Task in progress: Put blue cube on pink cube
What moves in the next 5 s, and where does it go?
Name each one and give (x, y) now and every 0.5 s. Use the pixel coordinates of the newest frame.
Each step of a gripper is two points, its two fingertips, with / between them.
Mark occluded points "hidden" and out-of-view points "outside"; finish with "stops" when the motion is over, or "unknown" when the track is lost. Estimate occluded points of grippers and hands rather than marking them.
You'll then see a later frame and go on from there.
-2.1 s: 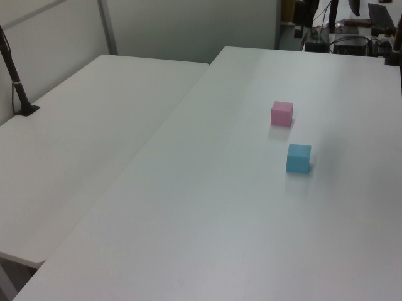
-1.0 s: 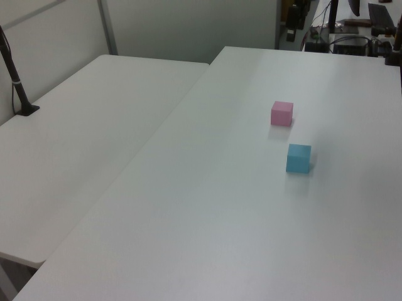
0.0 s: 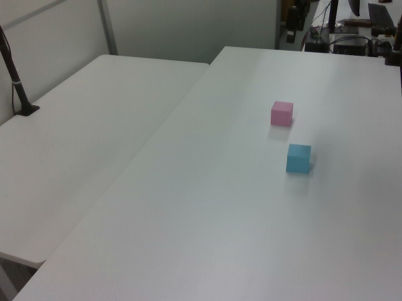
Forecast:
blue cube: (298, 158) (298, 158) (298, 158) (298, 158) (298, 158) (298, 158) (298, 158) (298, 158) (298, 158) (298, 157) (294, 149)
gripper: (299, 31)/(291, 43) (301, 36)/(293, 47) (312, 51)/(310, 64) (323, 58)/(322, 71) (320, 80)/(320, 93) (321, 97)/(321, 111) (308, 129)/(306, 145) (307, 141)/(305, 157) (304, 141)/(301, 159) (300, 147)/(296, 161) (295, 144)/(292, 155)

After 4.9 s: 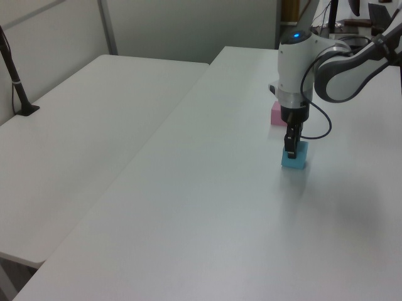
blue cube: (295, 154) (289, 119) (292, 76) (291, 68) (284, 73) (284, 85) (284, 93) (284, 97) stops
gripper: (296, 146)/(292, 157) (291, 112)/(286, 122) (294, 69)/(290, 76) (293, 54)/(290, 61) (286, 65)/(282, 72) (287, 81)/(283, 88) (286, 87)/(282, 94) (287, 87)/(283, 97) (288, 83)/(283, 96) (294, 59)/(284, 70) (311, 19)/(299, 29)

